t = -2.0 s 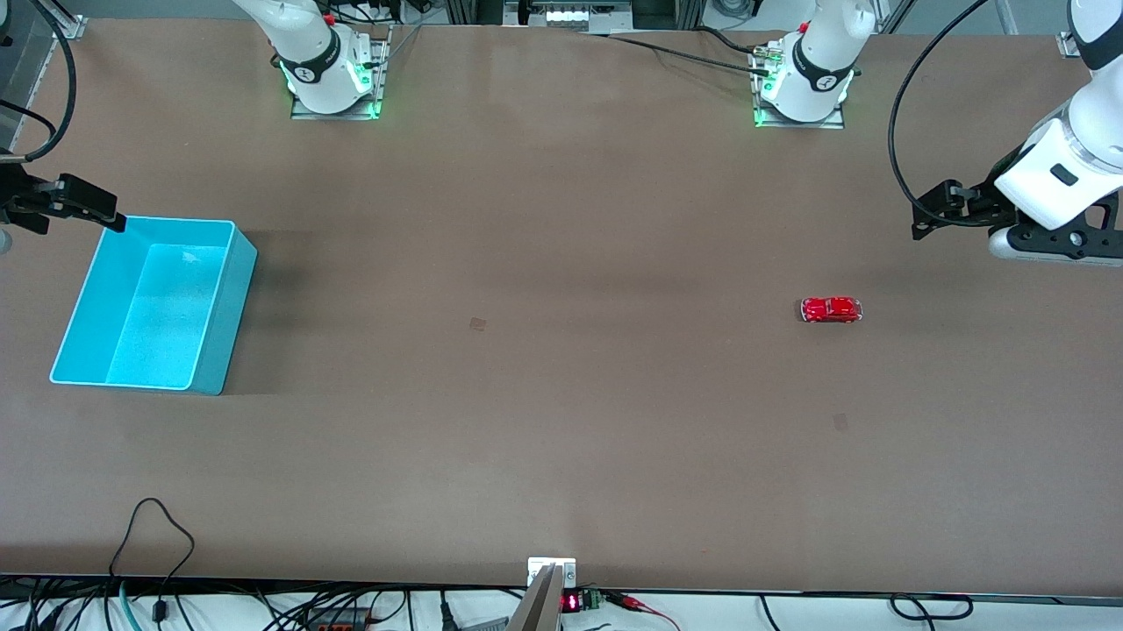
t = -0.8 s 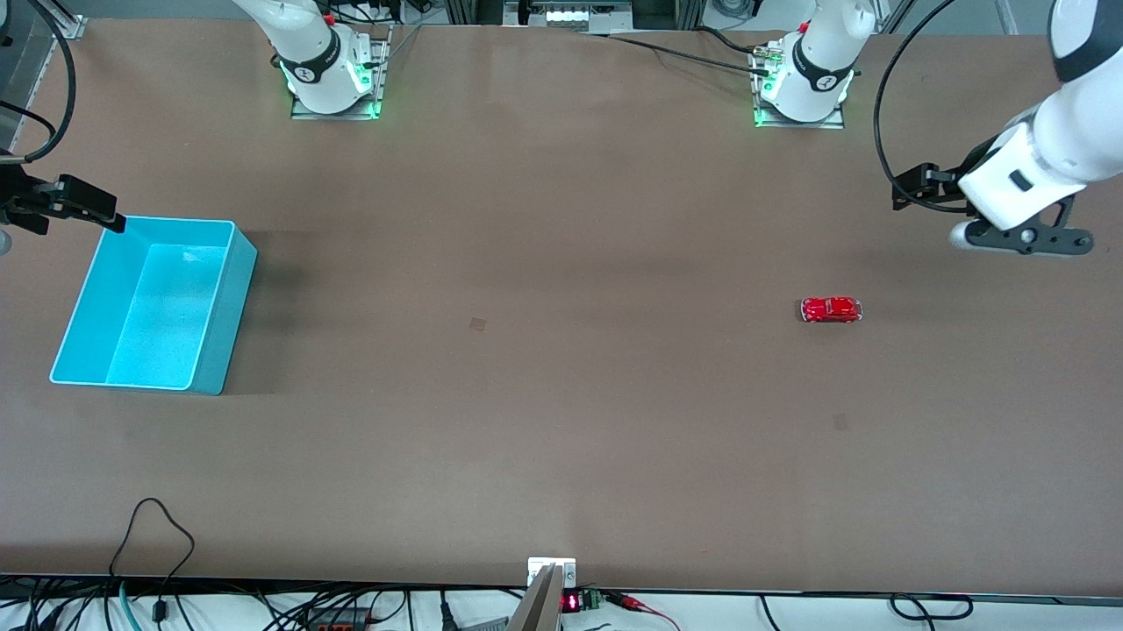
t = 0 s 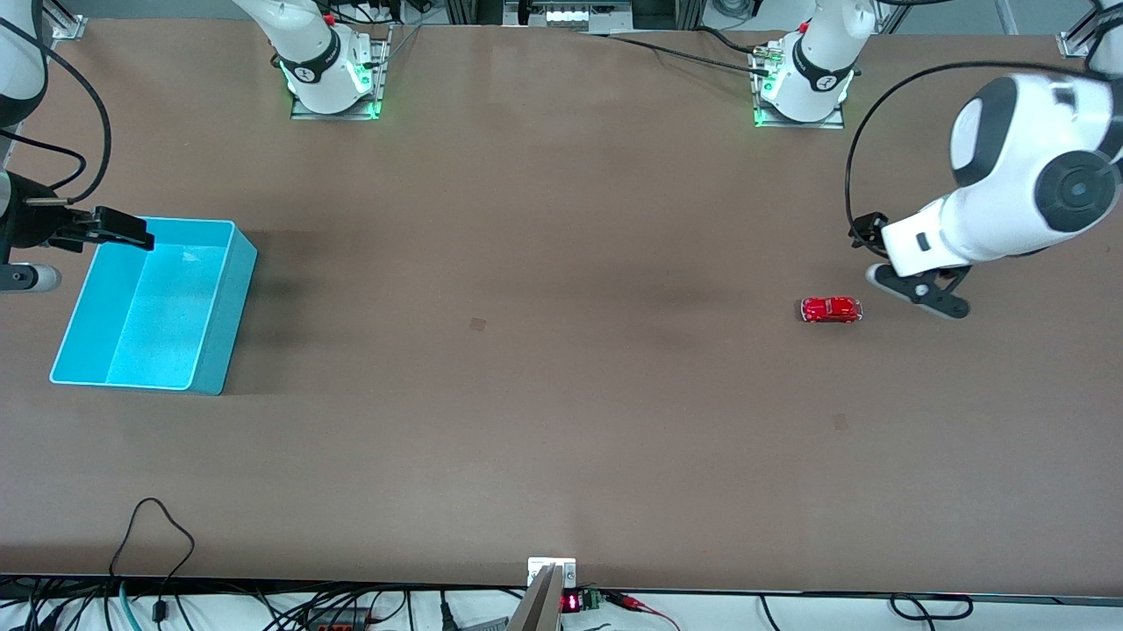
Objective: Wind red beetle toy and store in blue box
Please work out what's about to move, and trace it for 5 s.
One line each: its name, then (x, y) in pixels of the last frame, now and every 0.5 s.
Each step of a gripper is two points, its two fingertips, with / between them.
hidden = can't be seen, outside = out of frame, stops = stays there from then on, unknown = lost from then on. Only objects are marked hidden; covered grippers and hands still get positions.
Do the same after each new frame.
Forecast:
red beetle toy car: (830, 310) (830, 310) (830, 310) (830, 310) (830, 310) (830, 310) (844, 309) (880, 311) (886, 311) (808, 307) (633, 296)
robot's left gripper: (858, 242)/(910, 266) (847, 253)/(878, 294) (847, 275)/(862, 319) (836, 288)/(842, 323) (833, 291)/(838, 318) (833, 296)/(836, 314) (838, 296)/(841, 314) (896, 299)/(898, 318) (902, 300)/(904, 319) (916, 292)/(924, 337) (922, 279)/(930, 329)

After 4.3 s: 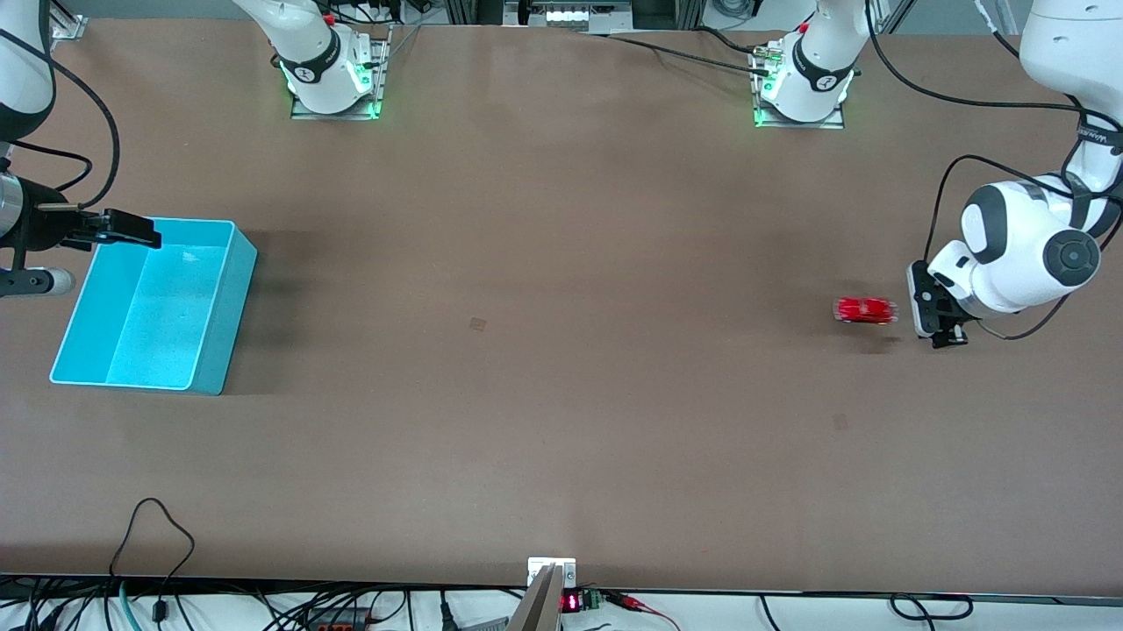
red beetle toy car: (865, 310) (690, 299) (515, 288) (358, 278) (305, 275) (283, 273) stops
robot's left gripper: (916, 297)/(922, 334) (918, 281)/(925, 329) (918, 277)/(927, 328) (913, 275)/(921, 326) (916, 261)/(932, 314) (926, 244)/(969, 290) (908, 239)/(974, 258) (929, 253)/(999, 265) (920, 229)/(988, 235) stops
robot's right gripper: (93, 244)/(156, 241) (92, 244)/(155, 242) (92, 244)/(155, 242) (92, 244)/(155, 242) (96, 246)/(158, 243) (116, 247)/(175, 240) (194, 249)/(244, 226) (230, 265)/(259, 225) (260, 290)/(278, 250) (281, 302)/(294, 262) (288, 295)/(294, 273)

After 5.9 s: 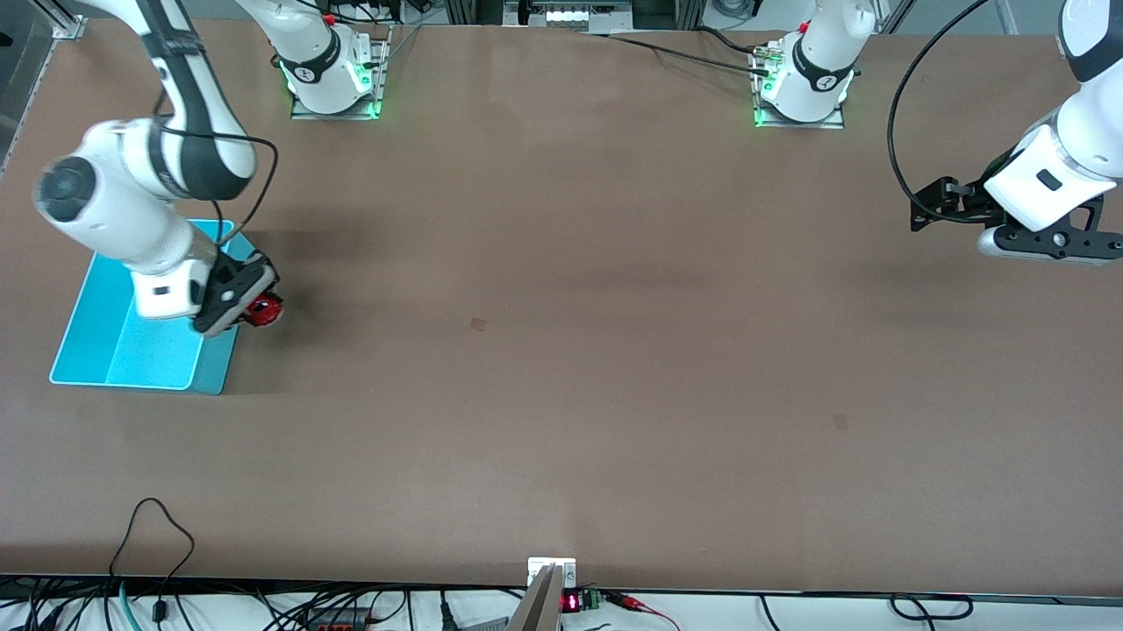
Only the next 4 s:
red beetle toy car: (254, 301) (182, 294) (165, 291) (177, 299) (188, 303) stops
robot's right gripper: (255, 321)/(276, 300) (174, 315)/(203, 306) (150, 308)/(176, 309) (164, 317)/(189, 318) (173, 317)/(197, 317) (145, 321)/(189, 321) (71, 294)/(130, 292) (18, 213)/(89, 213) (13, 163)/(89, 162)

